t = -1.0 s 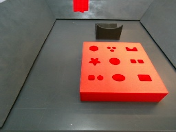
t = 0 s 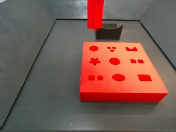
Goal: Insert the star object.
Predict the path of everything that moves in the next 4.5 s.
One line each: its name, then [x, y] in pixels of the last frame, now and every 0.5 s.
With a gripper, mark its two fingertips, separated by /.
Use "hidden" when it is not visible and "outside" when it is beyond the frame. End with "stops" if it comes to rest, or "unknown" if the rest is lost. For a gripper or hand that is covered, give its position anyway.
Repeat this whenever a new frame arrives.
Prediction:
red star peg: [95, 12] [98, 25] [101, 38] [101, 44] [99, 47] [97, 48] [97, 49] [97, 51] [97, 58] [97, 60]
robot gripper: outside outside [95, 38]/[111, 41] [94, 40]/[109, 42] [92, 42]/[107, 44] [91, 43]/[105, 46] [90, 43]/[105, 47] [90, 46]/[104, 50] [91, 53]/[103, 56] [91, 55]/[103, 58]

